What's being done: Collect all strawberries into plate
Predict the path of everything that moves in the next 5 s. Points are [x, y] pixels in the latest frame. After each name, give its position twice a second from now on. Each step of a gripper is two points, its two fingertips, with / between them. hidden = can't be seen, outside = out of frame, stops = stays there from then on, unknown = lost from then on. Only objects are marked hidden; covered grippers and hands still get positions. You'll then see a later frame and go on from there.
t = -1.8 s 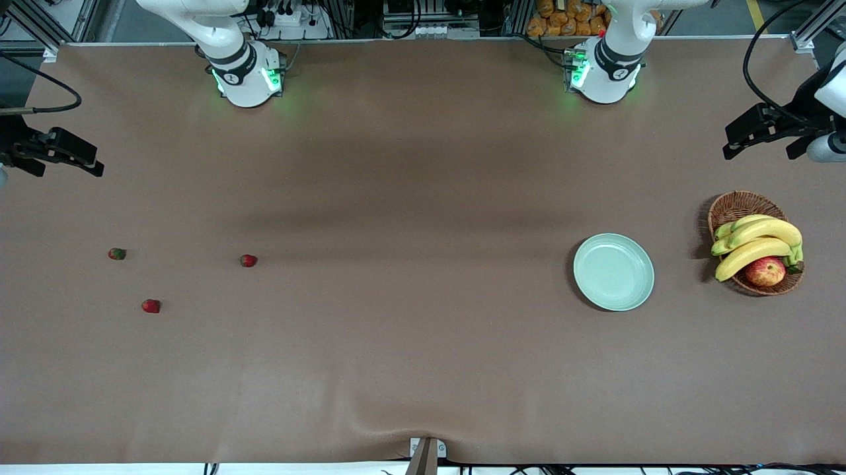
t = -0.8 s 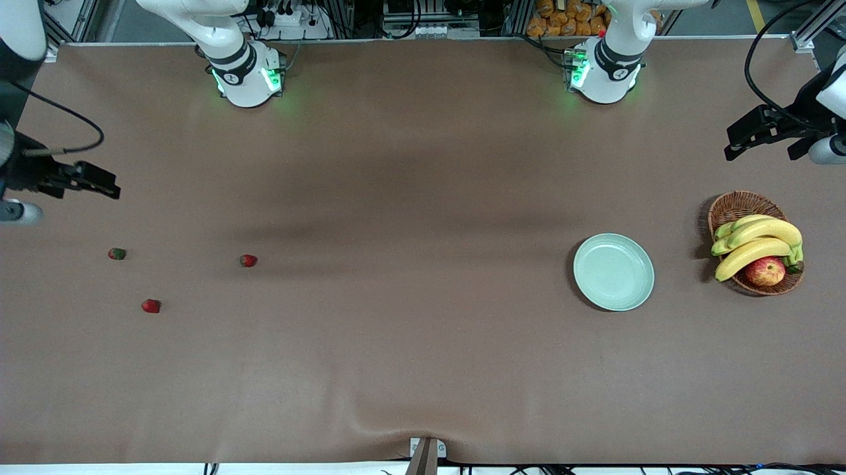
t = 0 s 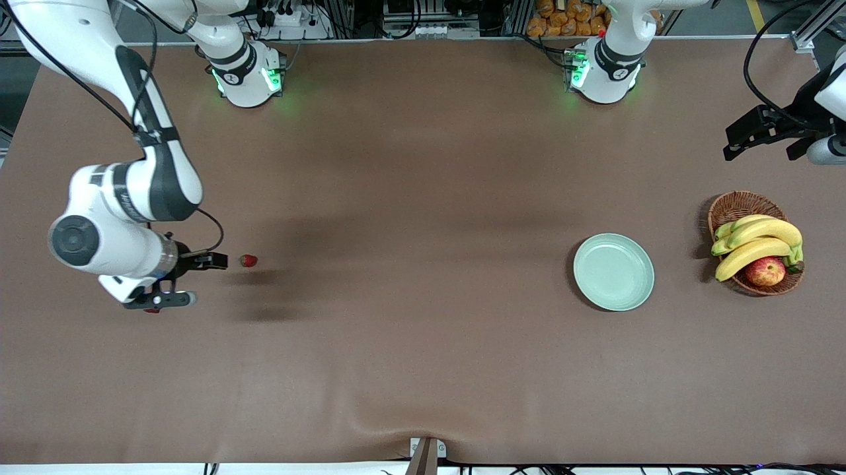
red strawberry: [249, 260] [249, 260] [249, 260] hidden hidden hidden hidden [263, 282] hidden [423, 270] [465, 245]
robot's left gripper: [728, 157]/[786, 155] [728, 157]/[786, 155] [727, 157]/[785, 156] [724, 165]/[782, 164] [720, 167]/[778, 166] [719, 167]/[777, 167] [675, 189]/[727, 185] [594, 204]/[641, 197] [586, 205]/[634, 198] stops
robot's right gripper: [184, 267]/[222, 265] [209, 261]/[244, 259] [225, 263]/[258, 262] [235, 260]/[266, 259] [244, 260]/[259, 260] [239, 265]/[251, 265] [227, 280]/[241, 277] [276, 284]/[289, 277] [350, 287]/[362, 279] [420, 273]/[430, 264] [459, 247]/[468, 239]

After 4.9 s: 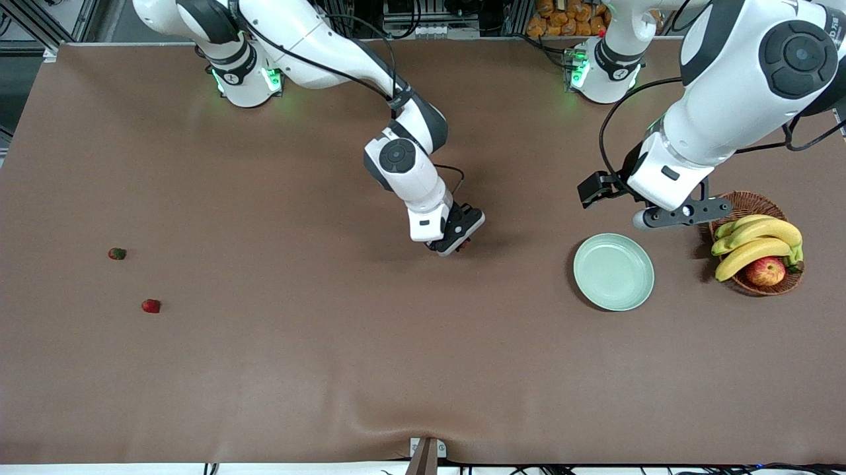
robot's left gripper: [585, 205]/[632, 198] [585, 204]/[632, 197] [566, 204]/[611, 193] [502, 229]/[538, 207] [470, 252]/[492, 222] [464, 258]/[475, 226] [465, 261]/[470, 230] [463, 261]/[465, 244] [501, 270]/[503, 258] [589, 263]/[595, 251] [626, 270]/[633, 261]
robot's right gripper: [458, 248]/[467, 239] [454, 254]/[465, 245] [432, 278]/[461, 256] [324, 303]/[360, 289] [173, 327]/[211, 315] [114, 316]/[150, 299] [123, 315]/[156, 296] [128, 319]/[161, 299] [134, 318]/[162, 300] [145, 312]/[156, 306] [146, 313]/[156, 306]

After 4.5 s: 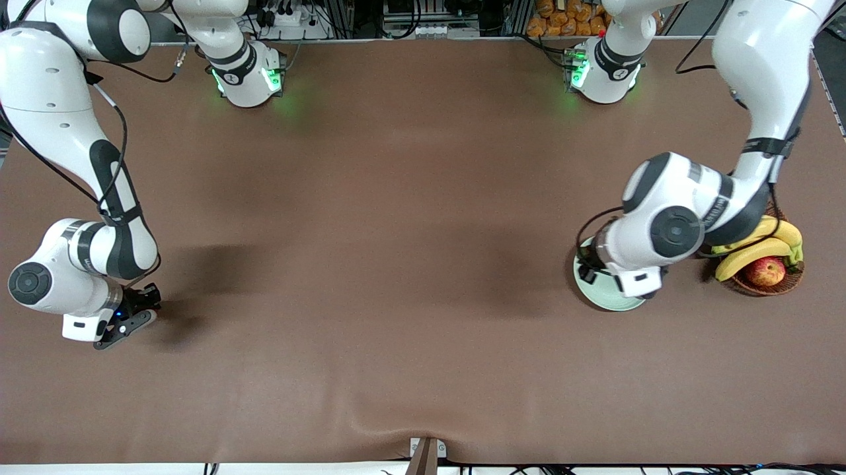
red strawberry: hidden hidden hidden [253, 318] [340, 305] [377, 293] [414, 280] [443, 270] [443, 270] [443, 270] hidden
robot's left gripper: [585, 263]/[591, 251] [626, 270]/[633, 261] [616, 280]/[633, 257] [597, 260]/[624, 229] [574, 252]/[601, 219] [550, 243]/[578, 211] [528, 236]/[556, 205] [513, 238]/[540, 207] [498, 242]/[523, 211] [467, 259]/[490, 229] [449, 270]/[470, 240]
robot's right gripper: [145, 312]/[156, 306] [145, 313]/[156, 306] [174, 323]/[184, 315] [245, 327]/[253, 318] [338, 311]/[345, 300] [406, 286]/[414, 277] [439, 273]/[447, 264] [425, 289]/[448, 267] [360, 305]/[392, 281] [258, 323]/[294, 305] [172, 309]/[209, 299]

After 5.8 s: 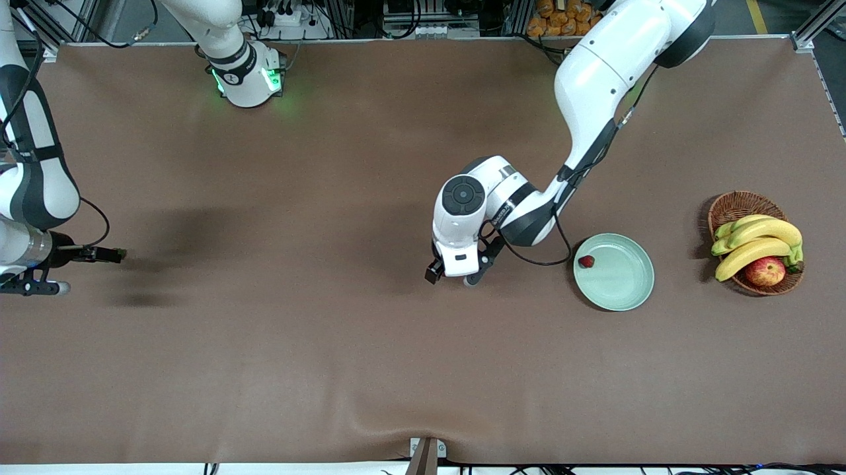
red strawberry: hidden [443, 270] hidden hidden hidden hidden hidden hidden [607, 257] hidden hidden
strawberry with green leaves: hidden [116, 253] [116, 253] [116, 253] [115, 256] [110, 262] [119, 272] [170, 284] [261, 286] [328, 276] [391, 264]
robot's left gripper: [437, 277]/[457, 249] [432, 274]/[453, 247] [433, 275]/[453, 249] [433, 283]/[452, 256] [436, 283]/[452, 259] [441, 279]/[450, 266] [448, 293]/[454, 284] [506, 291]/[512, 279] [602, 268]/[609, 258] [619, 271]/[626, 262] [614, 282]/[631, 262]
robot's right gripper: [82, 257]/[118, 258] [104, 250]/[136, 251] [100, 249]/[132, 251] [104, 249]/[132, 250] [113, 251]/[124, 251] [104, 260]/[116, 259] [114, 273]/[127, 269] [155, 287]/[167, 280] [249, 292]/[259, 281] [363, 268]/[368, 256] [424, 259]/[427, 247]

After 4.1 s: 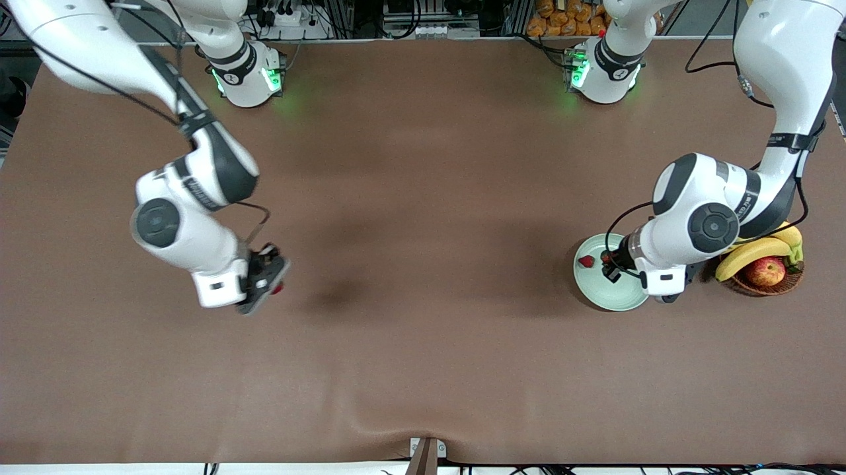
strawberry with green leaves: [276, 286] [339, 274] [402, 262] [442, 255] hidden hidden hidden hidden hidden hidden [522, 271]
robot's left gripper: [608, 266]/[615, 256] [619, 273]/[626, 264] [611, 282]/[631, 259] [567, 275]/[590, 247] [501, 270]/[523, 241] [451, 275]/[468, 245] [447, 275]/[459, 245] [446, 271]/[456, 245] [453, 269]/[458, 257] [463, 285]/[467, 273] [530, 277]/[537, 265]
robot's right gripper: [271, 289]/[279, 278] [379, 265]/[383, 253] [432, 256]/[435, 244] [437, 268]/[443, 243] [395, 285]/[407, 249] [297, 316]/[322, 281] [173, 300]/[217, 273] [53, 246]/[111, 235] [8, 185]/[64, 183] [9, 162]/[64, 165] [7, 152]/[62, 155]

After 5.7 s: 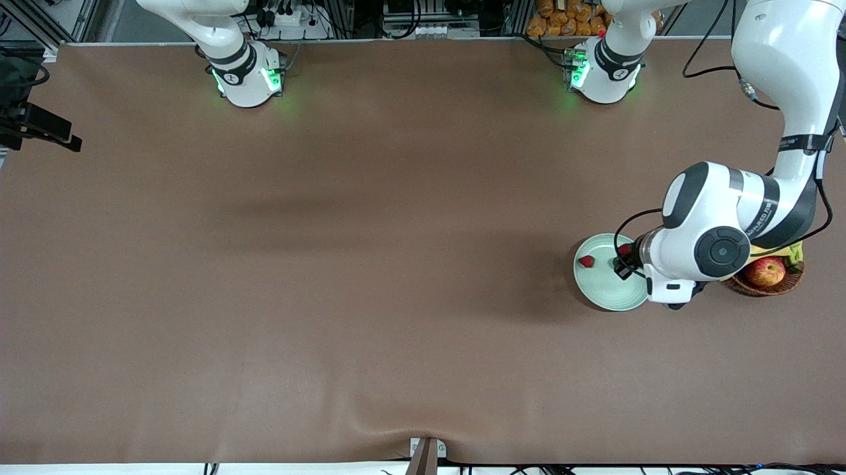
strawberry with green leaves: [625, 249] [614, 260] [600, 277] [592, 290] stops
robot's left gripper: [623, 257]/[633, 248] [615, 262]/[624, 254] [613, 276]/[634, 254] [621, 261]/[651, 233] [637, 237]/[675, 209] [700, 208]/[754, 191] [749, 195]/[810, 184] [744, 191]/[804, 181] [741, 187]/[800, 178] [737, 185]/[796, 176] [734, 176]/[795, 169]

